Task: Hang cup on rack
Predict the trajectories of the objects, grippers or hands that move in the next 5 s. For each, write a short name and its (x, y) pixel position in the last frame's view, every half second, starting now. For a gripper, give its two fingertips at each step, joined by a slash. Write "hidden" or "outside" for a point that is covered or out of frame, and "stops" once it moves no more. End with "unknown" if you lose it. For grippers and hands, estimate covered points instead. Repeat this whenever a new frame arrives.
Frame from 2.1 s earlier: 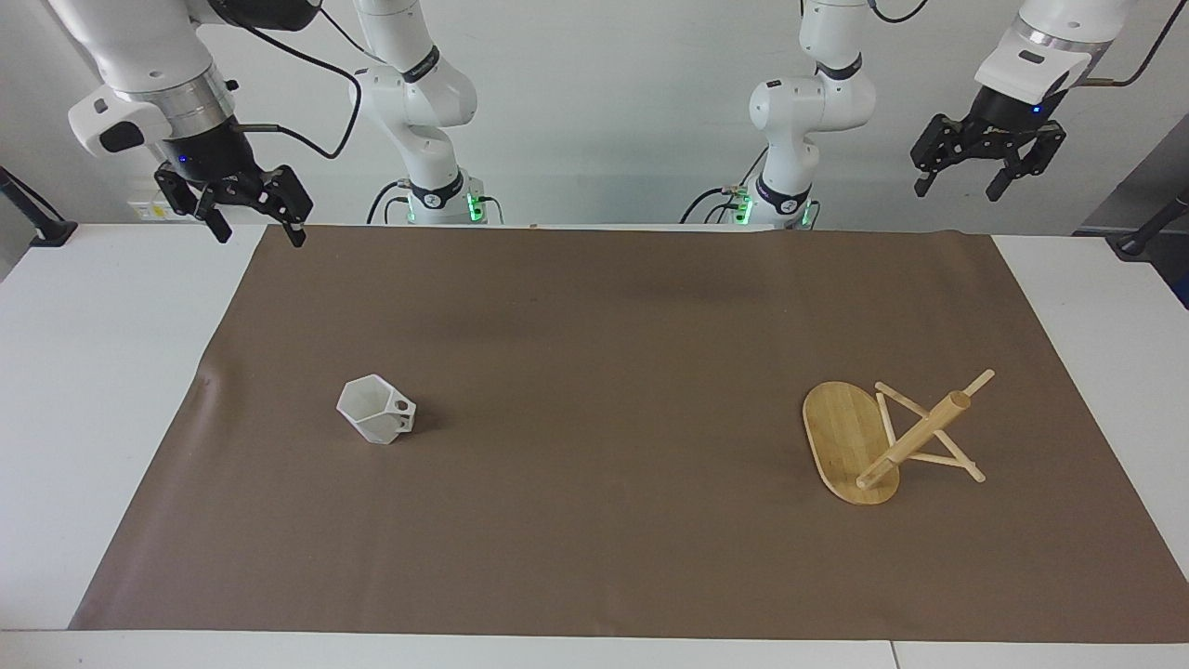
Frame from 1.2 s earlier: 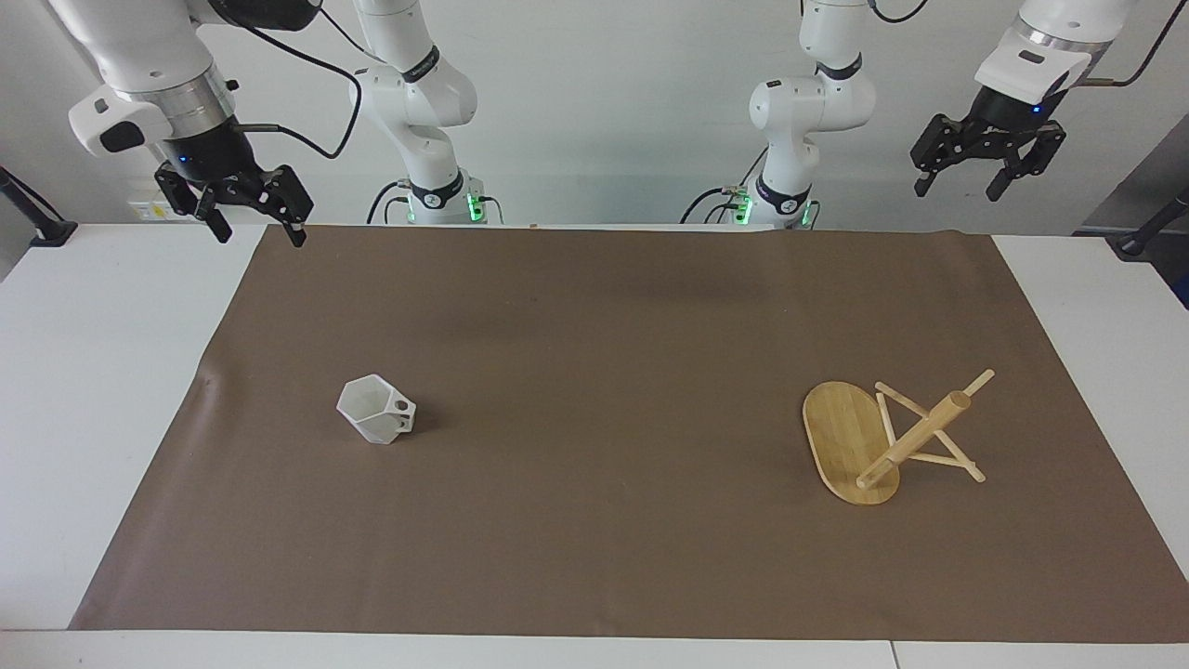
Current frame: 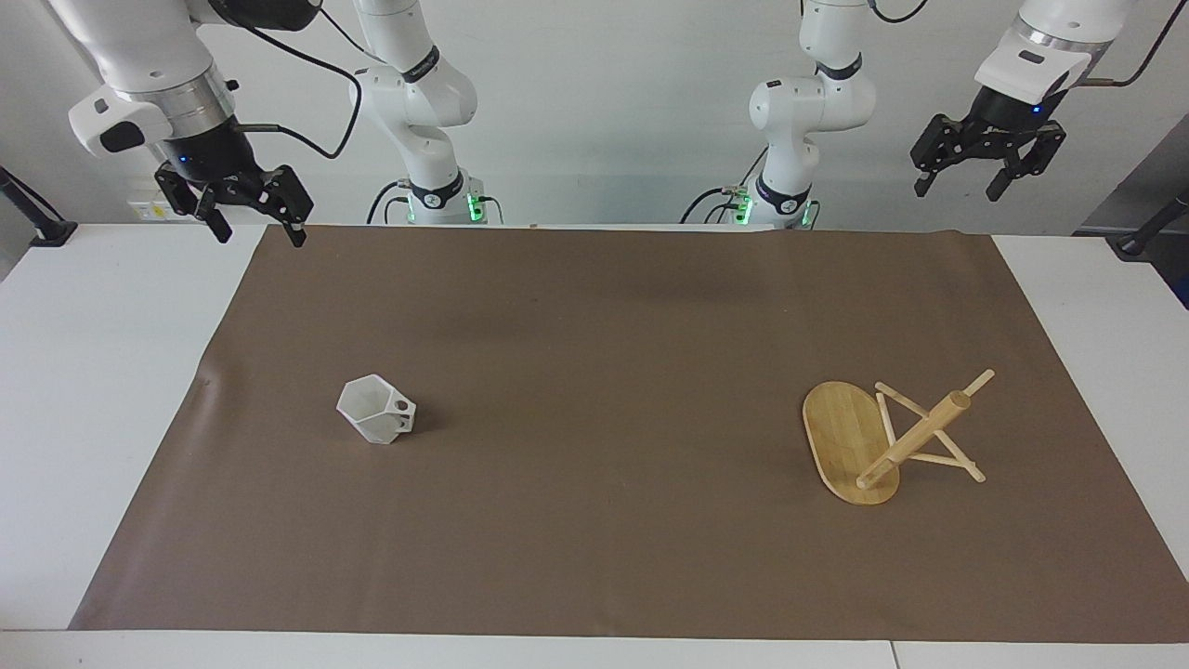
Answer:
robot's right gripper: (228, 238)/(298, 242) (228, 238)/(298, 242) (232, 241)/(302, 243) (249, 268)/(318, 265) (263, 316)/(328, 313) (284, 394)/(343, 391) (300, 413)/(356, 412) (308, 414)/(363, 413) (310, 412)/(364, 413) (312, 412)/(362, 414) (326, 414)/(356, 417)

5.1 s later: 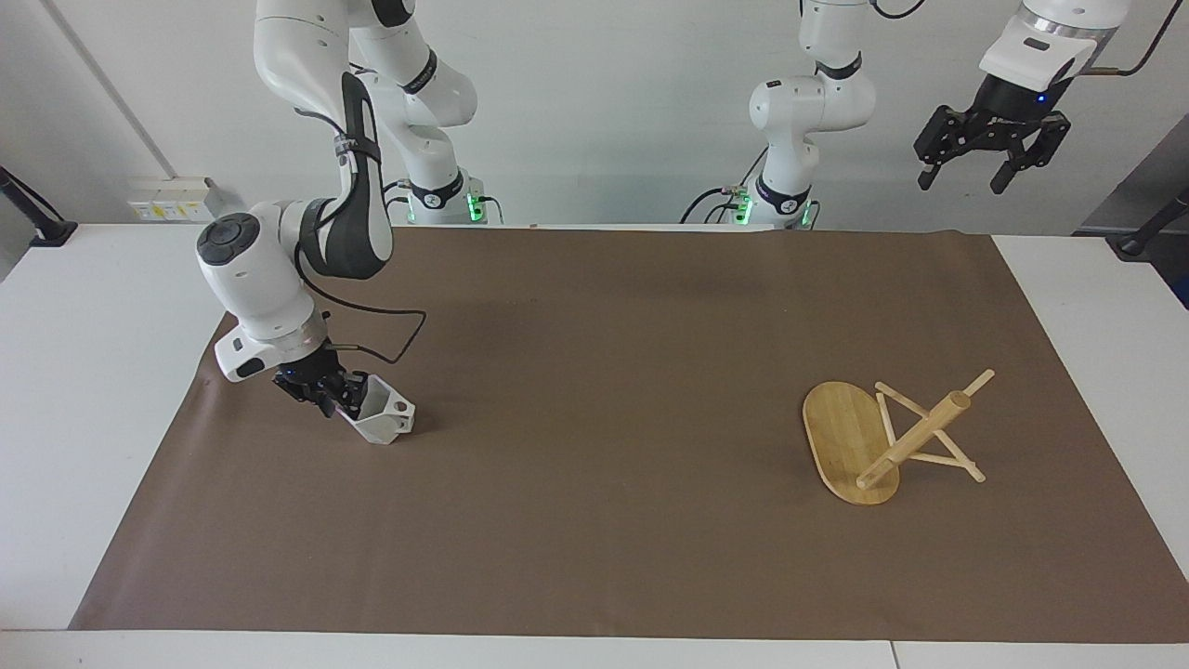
white hexagonal cup: (375, 409) (381, 413) (381, 416) (461, 402) (585, 358) (715, 275) (764, 226) stops
robot's left gripper: (927, 184)/(995, 187) (923, 190)/(990, 193) (916, 210)/(982, 213) (911, 218)/(975, 220) (891, 211)/(941, 200) (842, 209)/(859, 183) (884, 218)/(867, 182) (881, 246)/(845, 198) (849, 259)/(815, 207) (842, 283)/(806, 228) (827, 283)/(794, 228)
robot's right gripper: (329, 415)/(355, 418) (342, 416)/(356, 418) (351, 416)/(357, 417) (379, 406)/(386, 406) (546, 377)/(553, 374) (679, 280)/(685, 275) (717, 244)/(723, 238) stops

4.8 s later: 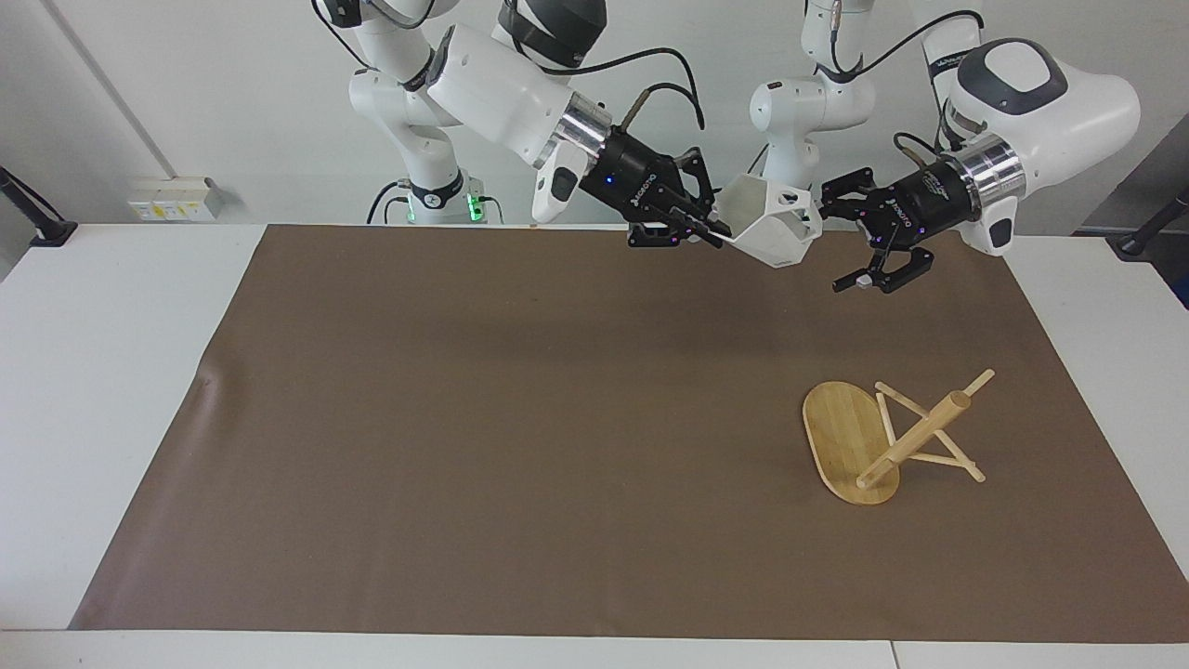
white hexagonal cup: (767, 221) (767, 221) (767, 222) (767, 225) (767, 223) (769, 221) (773, 221) (776, 225) (796, 293) (812, 328) (810, 347)
robot's left gripper: (836, 283)/(801, 228) (809, 279)/(779, 224) (790, 266)/(763, 211) (788, 276)/(764, 221) (784, 280)/(762, 226) (774, 268)/(759, 226) (778, 267)/(762, 226) (786, 271)/(770, 230) (814, 319)/(783, 280) (823, 338)/(788, 307) (821, 353)/(784, 326)
robot's right gripper: (722, 243)/(727, 236) (722, 241)/(728, 235) (722, 243)/(728, 237) (721, 245)/(727, 239) (723, 243)/(729, 237) (724, 242)/(729, 236) (715, 250)/(737, 226) (677, 273)/(726, 220) (509, 319)/(571, 289) (325, 295)/(396, 289) (234, 292)/(305, 291)

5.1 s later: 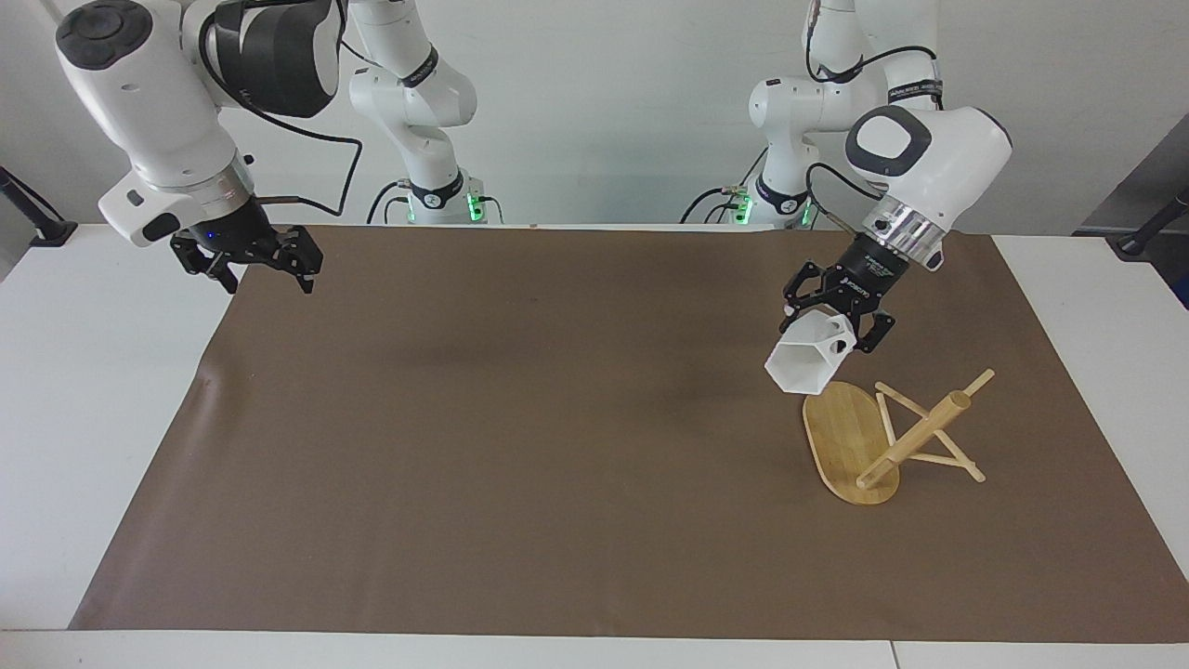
white hexagonal cup: (810, 351) (824, 368) (832, 381) (840, 389) (847, 397) (852, 404) (856, 408) (862, 410) (872, 413) (880, 420) (885, 433)
robot's left gripper: (822, 360)/(784, 334) (835, 370)/(795, 347) (832, 384)/(793, 364) (844, 391)/(803, 373) (850, 399)/(808, 382) (852, 406)/(810, 390) (859, 408)/(816, 392) (866, 412)/(824, 397) (873, 413)/(830, 398) (881, 415)/(838, 400) (895, 413)/(838, 394)

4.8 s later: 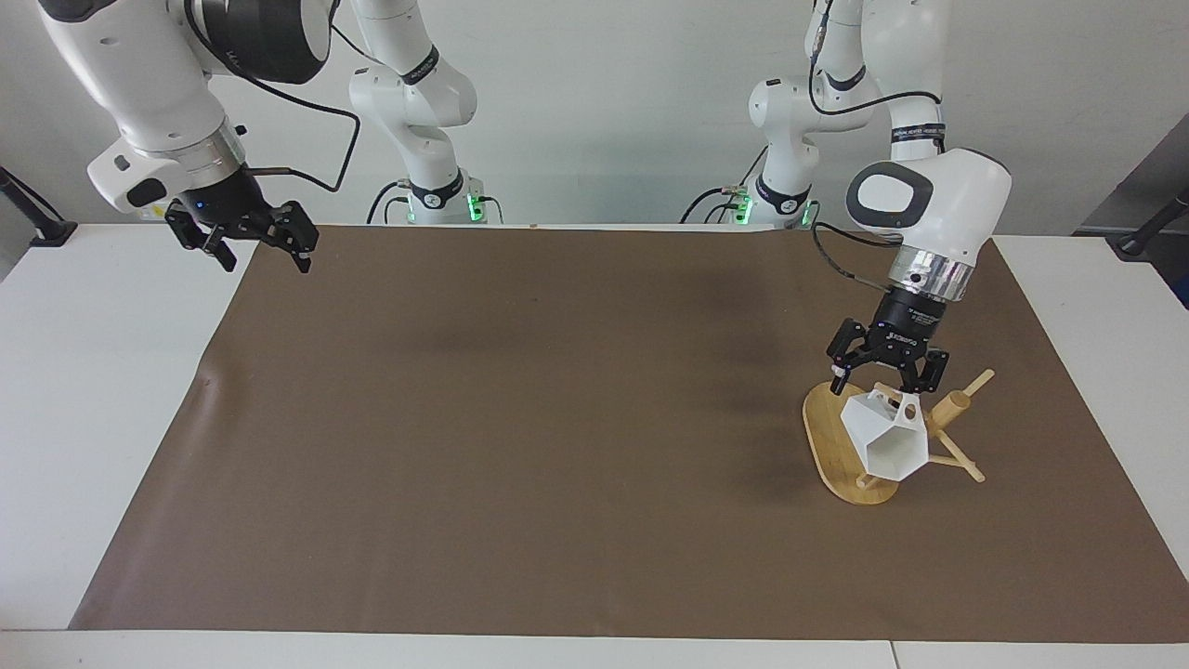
robot's left gripper: (896, 413)/(840, 395) (887, 410)/(830, 389) (908, 398)/(850, 375) (930, 365)/(868, 340) (933, 335)/(875, 303) (949, 316)/(917, 278) (969, 295)/(963, 263) (955, 281)/(981, 261) (927, 266)/(978, 255) (917, 243)/(978, 236) (922, 235)/(986, 229)

